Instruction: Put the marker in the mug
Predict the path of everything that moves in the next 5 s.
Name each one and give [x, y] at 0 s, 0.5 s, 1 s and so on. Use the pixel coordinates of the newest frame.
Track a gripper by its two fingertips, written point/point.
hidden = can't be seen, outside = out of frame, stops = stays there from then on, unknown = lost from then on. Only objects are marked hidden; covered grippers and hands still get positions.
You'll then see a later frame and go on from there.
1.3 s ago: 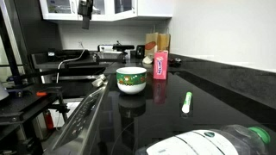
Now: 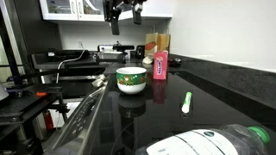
gripper: [138, 24]/[117, 34] [167, 48]/[142, 50] [187, 71]/[159, 70] [191, 81]/[166, 78] [194, 91]/[172, 87] [194, 95]/[177, 91] [190, 98]/[182, 96] [188, 96]/[187, 96] [192, 82]/[192, 82] [195, 89]/[181, 86] [201, 98]/[174, 92]

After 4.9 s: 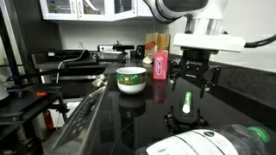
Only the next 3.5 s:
green and white marker: [187, 102] [189, 102] [192, 101] [186, 91] [176, 75] [161, 60] [140, 55] [133, 65]
gripper: [199, 97]/[175, 91] [196, 102]/[179, 98] [195, 102]/[189, 101] [197, 88]/[191, 87] [182, 69]/[178, 69] [163, 54]/[159, 55] [139, 46]/[134, 46] [132, 52]/[128, 51]

